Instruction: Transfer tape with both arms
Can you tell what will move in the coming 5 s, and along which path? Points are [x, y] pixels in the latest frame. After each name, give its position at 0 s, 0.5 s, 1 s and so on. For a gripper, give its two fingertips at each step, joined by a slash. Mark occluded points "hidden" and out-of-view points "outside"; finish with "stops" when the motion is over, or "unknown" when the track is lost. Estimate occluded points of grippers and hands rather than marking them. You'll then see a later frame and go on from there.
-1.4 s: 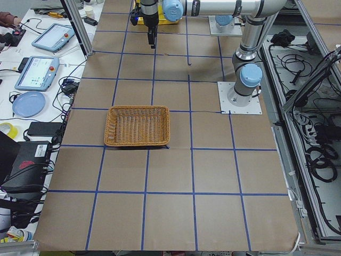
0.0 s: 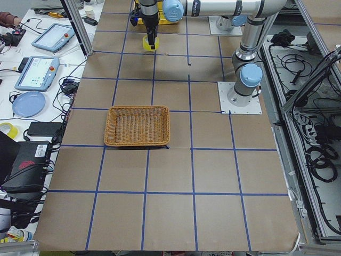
yellow tape roll: [151, 43] [152, 47] [153, 52] [153, 52] [153, 52] [153, 52] [153, 52] [153, 52] [151, 53] [148, 54] [146, 55]
right gripper: [152, 49]/[152, 46] [152, 49]/[152, 46] [152, 50]/[152, 46] [153, 48]/[153, 45] [154, 46]/[154, 43] [153, 49]/[153, 45] [152, 53]/[153, 49] [151, 58]/[152, 53] [149, 60]/[150, 56] [147, 61]/[147, 58] [145, 62]/[145, 60]
left gripper: [151, 39]/[151, 37] [152, 45]/[152, 41] [153, 50]/[153, 45] outside outside outside outside outside outside outside outside

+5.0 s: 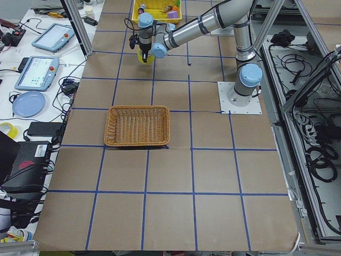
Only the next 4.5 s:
yellow tape roll: [146, 55] [147, 78] [147, 100] [147, 120] [147, 123] [146, 127] stops
right gripper: [145, 62]/[145, 60] [144, 85]/[144, 83] [143, 108]/[144, 106] [141, 127]/[143, 125] [138, 123]/[140, 119] [135, 118]/[138, 114] [139, 98]/[141, 93] [149, 65]/[149, 61] [153, 48]/[153, 44] [154, 44]/[154, 41]

